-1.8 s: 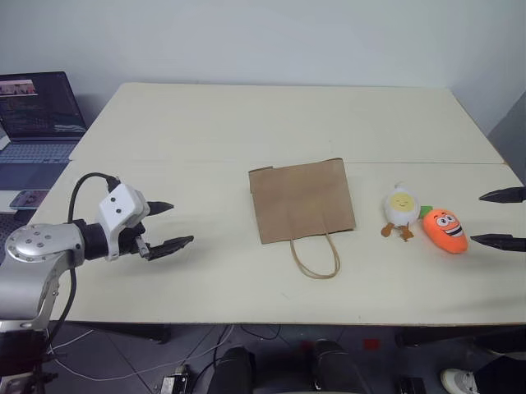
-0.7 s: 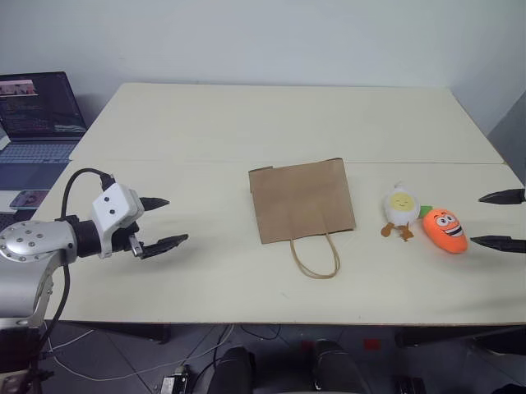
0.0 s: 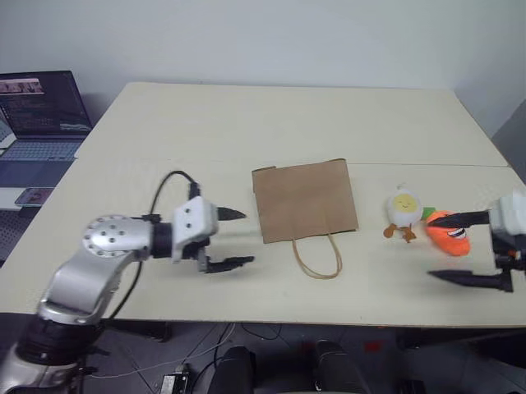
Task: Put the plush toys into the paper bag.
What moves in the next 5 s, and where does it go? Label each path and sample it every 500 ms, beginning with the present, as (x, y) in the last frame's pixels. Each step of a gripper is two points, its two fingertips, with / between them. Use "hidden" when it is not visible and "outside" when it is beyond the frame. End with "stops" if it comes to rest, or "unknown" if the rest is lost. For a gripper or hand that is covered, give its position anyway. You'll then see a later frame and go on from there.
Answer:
brown paper bag: (303, 203) (303, 203) (303, 203) (304, 197) (304, 192) (306, 187) (307, 185) (309, 185) (309, 181) (305, 181) (301, 181)
left gripper: (247, 216)/(255, 259) (306, 234)/(308, 277) (326, 239)/(327, 280) (330, 231)/(331, 256) (334, 222)/(335, 231) (337, 204)/(338, 207) (339, 190)/(339, 193) (336, 176)/(336, 179) (322, 134)/(322, 137) (326, 118)/(326, 121) (330, 102)/(330, 105)
right gripper: (427, 223)/(427, 273) (392, 252)/(389, 303) (391, 257)/(385, 308) (385, 247)/(374, 294) (378, 237)/(363, 280) (341, 230)/(331, 250) (315, 215)/(311, 219) (307, 204)/(303, 208) (301, 205)/(297, 209) (298, 207)/(294, 211) (296, 209)/(291, 213)

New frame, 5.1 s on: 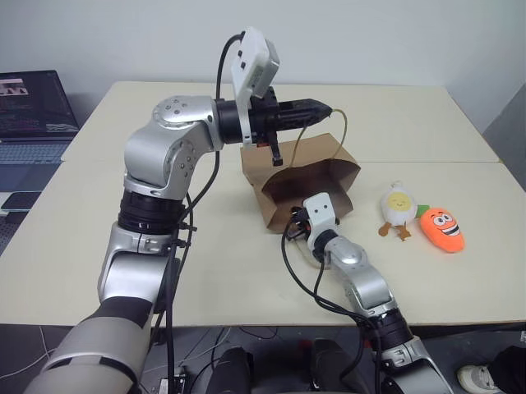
brown paper bag: (302, 181) (306, 180) (312, 183) (313, 184) (312, 183) (312, 182) (312, 182) (313, 183) (314, 178) (316, 178) (319, 183)
white egg plush toy: (402, 210) (402, 210) (402, 210) (403, 210) (405, 210) (388, 212) (361, 216) (337, 212) (319, 195) (308, 191) (306, 196)
left gripper: (332, 108)/(332, 112) (346, 121)/(346, 124) (350, 145)/(350, 148) (350, 148)/(350, 151) (347, 143)/(347, 146) (345, 142)/(345, 146) (344, 143)/(344, 147) (348, 144)/(348, 147) (354, 144)/(354, 147) (356, 145)/(356, 149) (357, 148)/(357, 151)
right gripper: (296, 208)/(291, 212) (313, 199)/(308, 201) (397, 191)/(377, 205) (424, 197)/(401, 209) (413, 203)/(400, 213) (394, 208)/(386, 216) (369, 212)/(363, 220) (343, 208)/(337, 215) (322, 191)/(315, 197) (350, 179)/(324, 194) (423, 188)/(389, 203)

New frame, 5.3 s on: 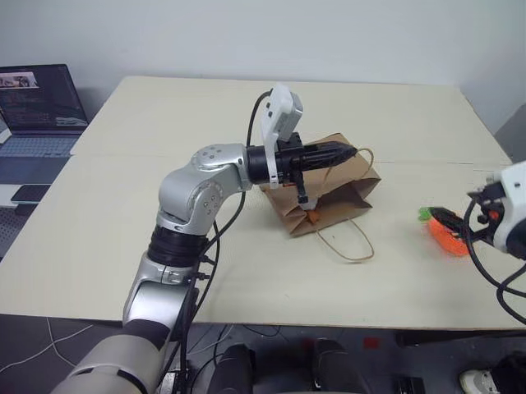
brown paper bag: (321, 186) (319, 187) (320, 187) (319, 187) (319, 187) (319, 186) (318, 185) (318, 186) (316, 184) (315, 179) (313, 174)
white egg plush toy: (305, 199) (305, 199) (305, 199) (305, 199) (305, 199) (305, 200) (305, 201) (304, 202) (303, 199) (304, 194) (303, 187)
orange carrot plush toy: (446, 231) (444, 228) (444, 229) (407, 224) (360, 218) (340, 208) (332, 200) (329, 196) (328, 193) (328, 187) (327, 181)
left gripper: (358, 149)/(358, 152) (359, 151)/(359, 154) (358, 150)/(358, 152) (357, 148)/(357, 150) (357, 146)/(357, 148) (357, 147)/(357, 149) (359, 148)/(359, 151) (358, 147)/(358, 149) (352, 133)/(352, 136) (349, 116)/(349, 119) (346, 114)/(346, 118)
right gripper: (467, 194)/(428, 209) (470, 228)/(439, 236) (459, 232)/(445, 236) (420, 227)/(411, 232) (375, 220)/(366, 226) (351, 206)/(341, 212) (340, 192)/(328, 198) (357, 202)/(337, 208) (374, 238)/(358, 241) (355, 242)/(352, 244) (345, 205)/(341, 207)

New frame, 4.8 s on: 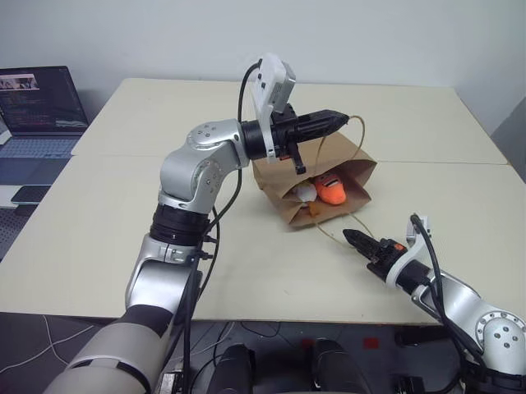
brown paper bag: (316, 178) (310, 167) (333, 175) (330, 179) (330, 177) (330, 177) (329, 177) (329, 177) (332, 178) (336, 178) (325, 187)
white egg plush toy: (305, 192) (301, 179) hidden hidden hidden hidden hidden hidden hidden hidden hidden
orange carrot plush toy: (329, 186) (325, 174) (316, 175) hidden hidden hidden hidden hidden hidden hidden hidden
left gripper: (349, 116)/(349, 119) (342, 112)/(342, 116) (331, 71)/(331, 74) (327, 89)/(327, 92) (307, 76)/(325, 100) (266, 112)/(283, 137) (273, 145)/(289, 167) (281, 155)/(298, 175) (290, 162)/(307, 179) (302, 172)/(308, 177) (290, 174)/(293, 177)
right gripper: (346, 229)/(343, 231) (343, 168)/(339, 171) (359, 103)/(357, 107) (358, 106)/(355, 109) (353, 108)/(348, 113) (376, 142)/(349, 170) (354, 157)/(328, 189) (349, 157)/(321, 186) (363, 152)/(335, 183) (381, 156)/(353, 189) (403, 165)/(381, 209)

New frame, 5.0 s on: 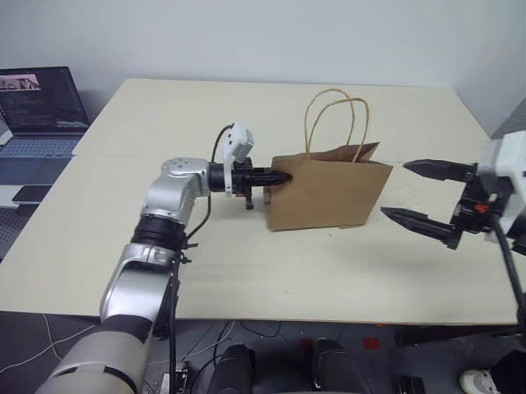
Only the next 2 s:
brown paper bag: (325, 187) (322, 204) stops
left gripper: (290, 174)/(293, 177) (286, 189)/(288, 192) (279, 183)/(287, 203) (238, 185)/(247, 208) (168, 194)/(184, 220)
right gripper: (403, 165)/(381, 209) (408, 185)/(390, 230) (408, 190)/(390, 234) (425, 175)/(408, 217) (436, 158)/(428, 202)

